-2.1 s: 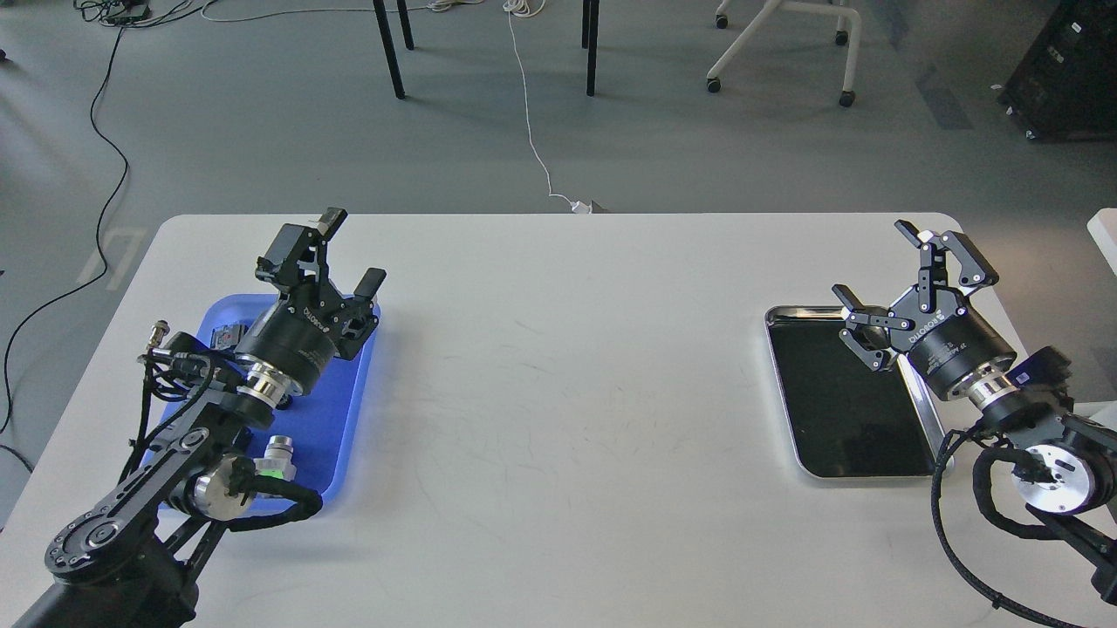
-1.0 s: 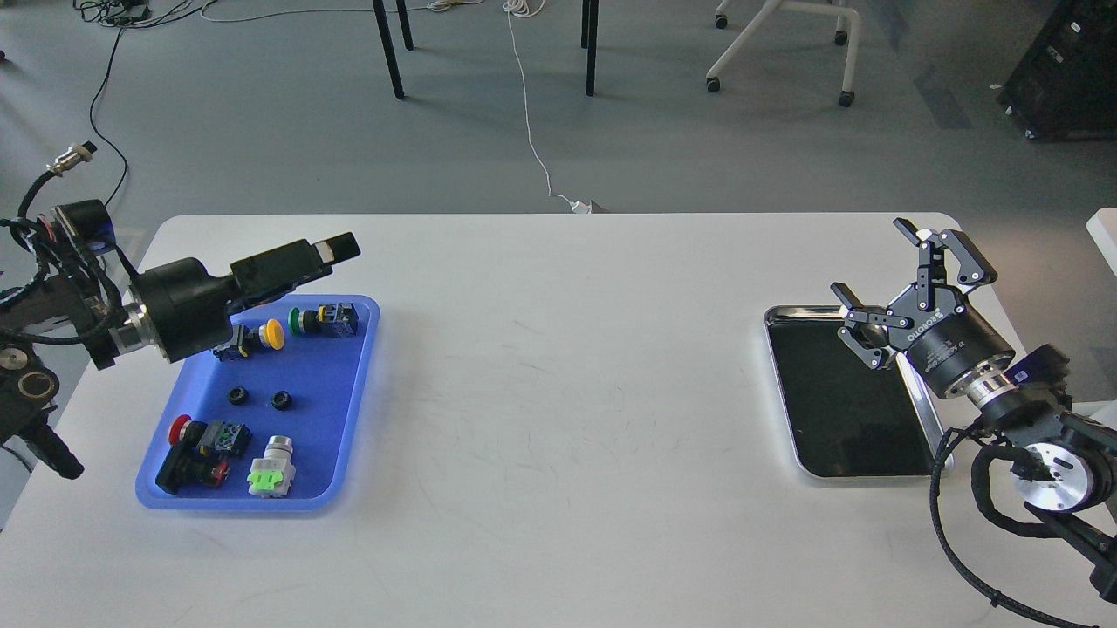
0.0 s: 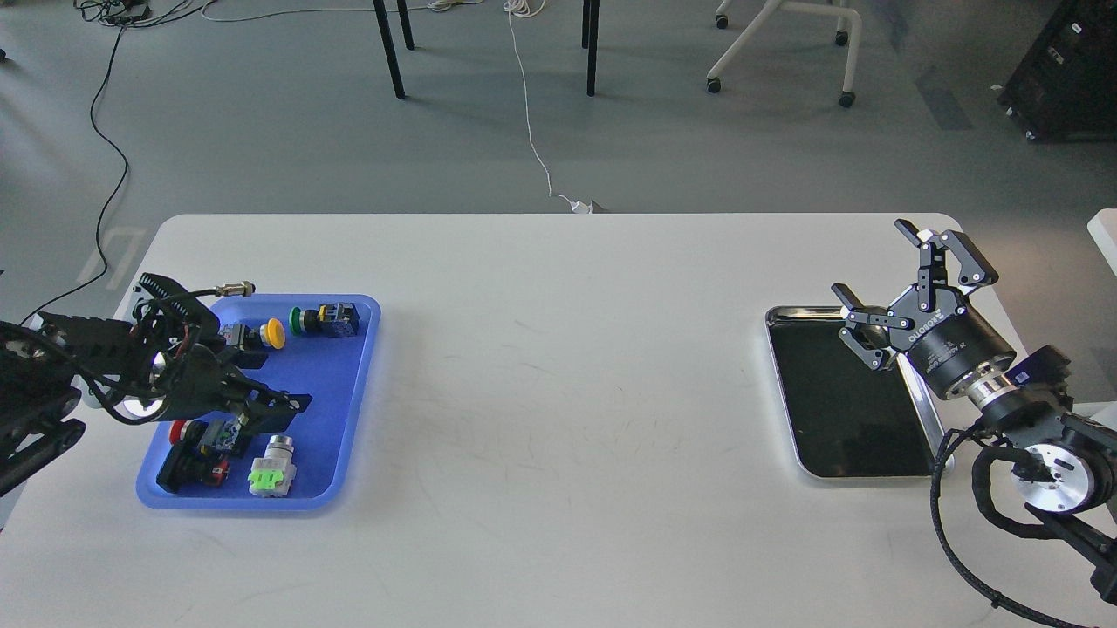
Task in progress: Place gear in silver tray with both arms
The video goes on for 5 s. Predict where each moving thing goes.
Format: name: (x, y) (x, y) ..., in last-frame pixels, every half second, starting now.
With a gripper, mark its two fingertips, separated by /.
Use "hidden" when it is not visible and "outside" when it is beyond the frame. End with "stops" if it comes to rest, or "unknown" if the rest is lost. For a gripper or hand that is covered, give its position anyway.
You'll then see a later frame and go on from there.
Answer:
small black gear: hidden (281, 399) (281, 399) (282, 397) (290, 382) (378, 342) (574, 349) (629, 412) (620, 430) (611, 438) (607, 440)
robot's left gripper: (307, 399)/(266, 364) (307, 407)/(273, 378) (301, 409)/(276, 388) (291, 408)/(280, 398) (291, 398)/(282, 390) (393, 333)/(385, 322) (590, 348)/(585, 333) (638, 416)/(634, 401) (628, 435)/(623, 417) (626, 467)/(610, 415) (670, 374)/(631, 324)
robot's right gripper: (898, 223)/(839, 281) (898, 224)/(840, 282) (899, 224)/(840, 282) (899, 224)/(841, 282) (900, 224)/(842, 282) (905, 221)/(846, 279) (915, 231)/(855, 289) (917, 241)/(858, 298) stops

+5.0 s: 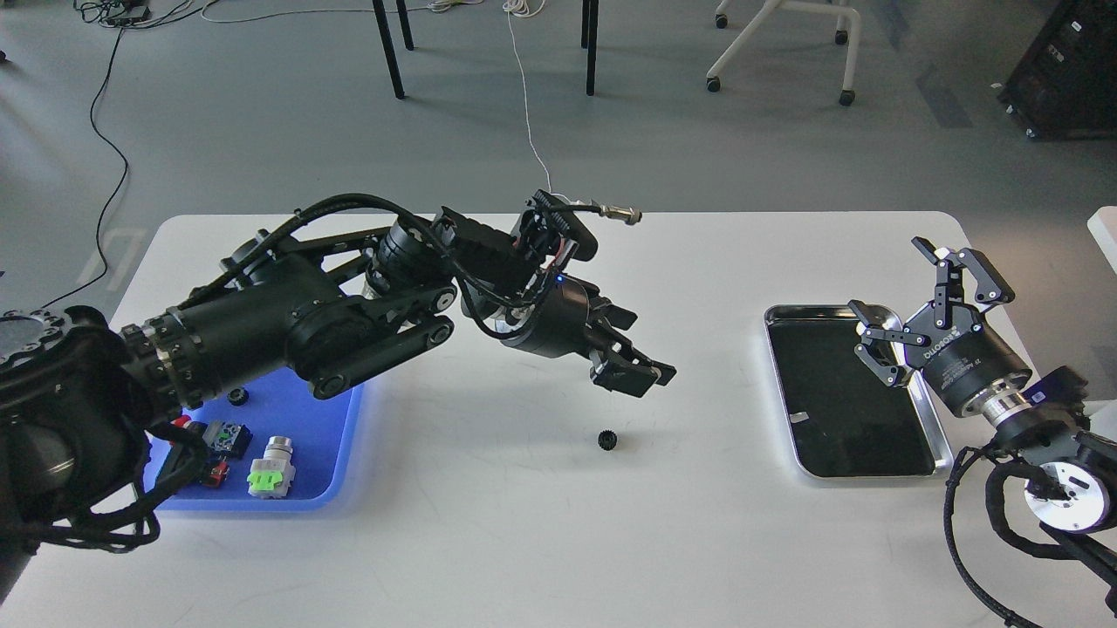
small black gear: (607, 440) (607, 440) (607, 440) (607, 440) (607, 440) (607, 440) (607, 440) (607, 440) (607, 440) (646, 374) (854, 331)
robot's left gripper: (672, 366)/(631, 320) (454, 176)/(459, 229) (295, 192)/(342, 249) (266, 180)/(324, 235) (258, 178)/(319, 234) (253, 177)/(316, 233) (252, 177)/(316, 232) (246, 174)/(311, 229) (248, 170)/(314, 225) (253, 170)/(319, 225) (290, 180)/(355, 235)
robot's right gripper: (914, 242)/(855, 299) (863, 248)/(827, 311) (698, 316)/(736, 332) (604, 424)/(636, 373) (605, 464)/(625, 409) (598, 468)/(612, 425) (597, 464)/(609, 427) (605, 457)/(611, 439) (607, 452)/(610, 440) (638, 388)/(643, 377) (840, 328)/(849, 319)

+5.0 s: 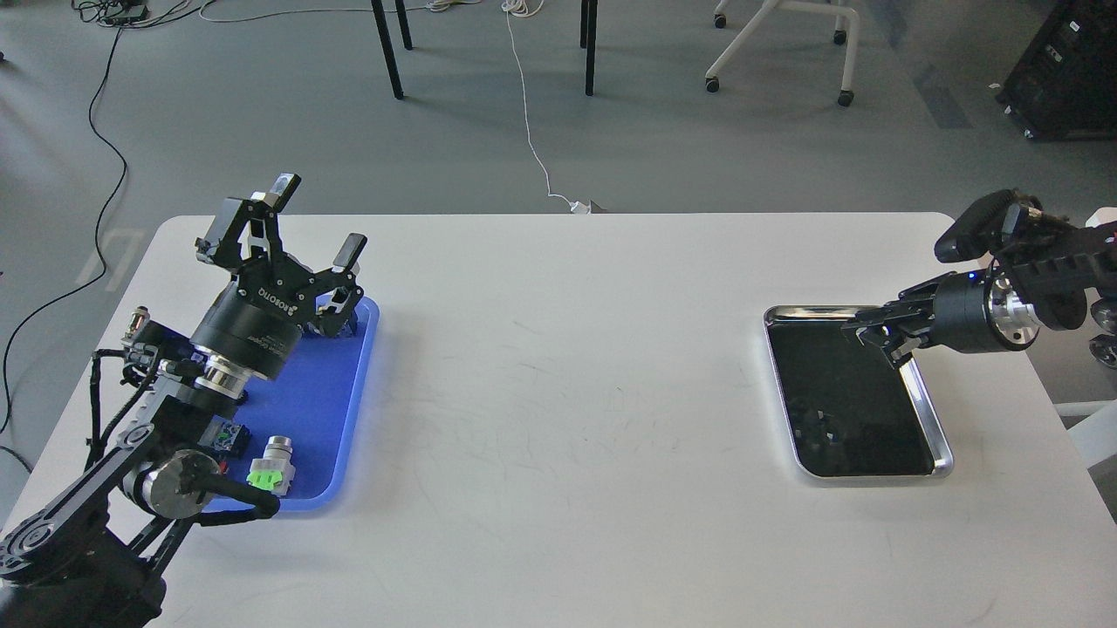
small black gear: (862, 330) (860, 363) (841, 375) stops
small black gear: (237, 396) (237, 396) (237, 396) (237, 396) (237, 396) (237, 396) hidden (237, 396) (239, 395) (258, 388) (309, 366)
robot's left gripper: (291, 181)/(356, 235) (297, 182)/(361, 237) (296, 181)/(360, 236) (293, 178)/(357, 234) (279, 168)/(329, 226) (335, 313)/(289, 303) (270, 393)/(224, 362) (257, 403)/(216, 377) (247, 402)/(228, 390) (245, 397)/(237, 392) (308, 364)/(301, 358)
robot's right gripper: (847, 332)/(856, 324) (869, 375)/(879, 366) (832, 387)/(856, 363) (792, 329)/(839, 305) (779, 189)/(777, 246) (798, 212)/(763, 274) stops

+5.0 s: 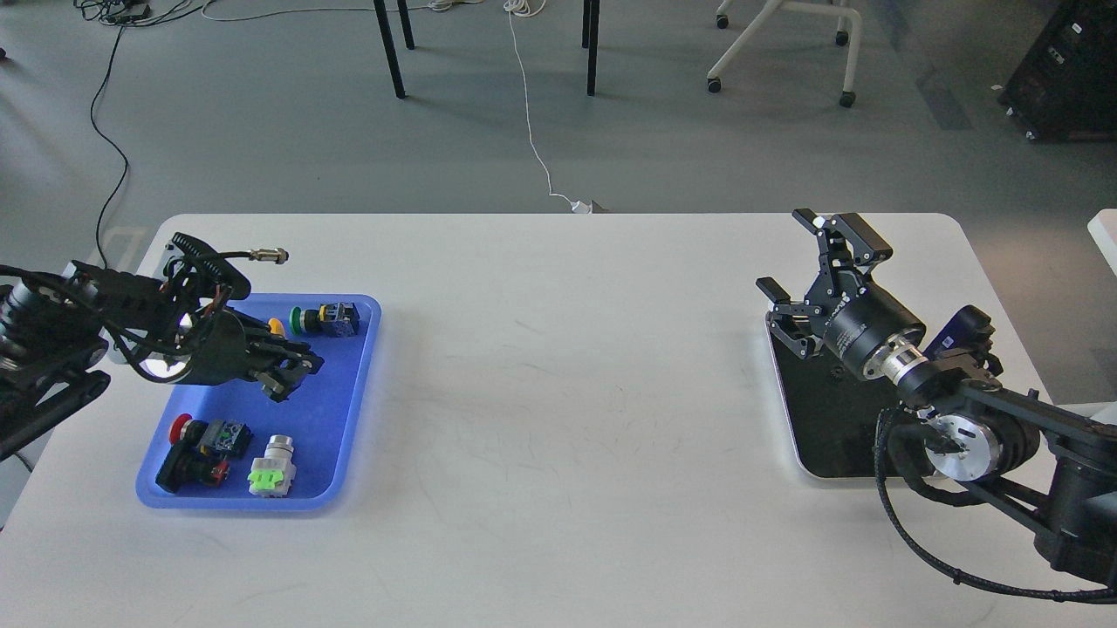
small black gear: (311, 365) (502, 339) (626, 406) (625, 431) stops
robot's left gripper: (315, 363)/(308, 356) (520, 334)/(515, 323) (634, 404)/(630, 393) (637, 429)/(632, 418) (630, 448)/(620, 422) (636, 436)/(610, 376) (610, 209)/(574, 224) (302, 104)/(337, 167) (246, 171)/(300, 229) stops
robot's right gripper: (797, 213)/(763, 275) (834, 199)/(794, 261) (864, 231)/(820, 293) (868, 232)/(823, 294) (870, 231)/(825, 293) (868, 231)/(823, 294) (837, 224)/(793, 288) (763, 233)/(748, 298) (630, 341)/(676, 338) (612, 439)/(638, 383) (606, 469)/(625, 413)

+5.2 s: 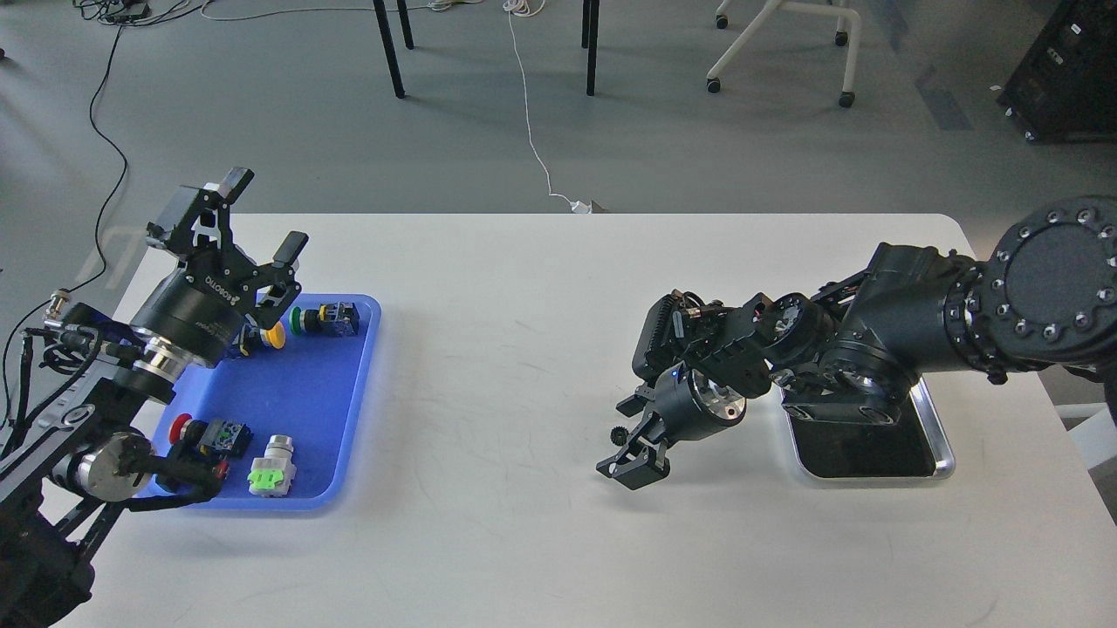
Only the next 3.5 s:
small black gear: (620, 436) (620, 436) (620, 436) (628, 397) (775, 369) (846, 400) (849, 410) (852, 420)
robot's left gripper: (243, 175)/(297, 233) (244, 175)/(299, 233) (245, 175)/(300, 233) (248, 175)/(303, 233) (272, 182)/(325, 239) (297, 183)/(350, 241) stops
robot's right gripper: (606, 469)/(622, 420) (609, 457)/(620, 424) (611, 448)/(616, 434) (608, 422)/(612, 410) (768, 350)/(775, 340) (853, 415)/(863, 402) (820, 413)/(858, 372) (759, 239)/(790, 268)

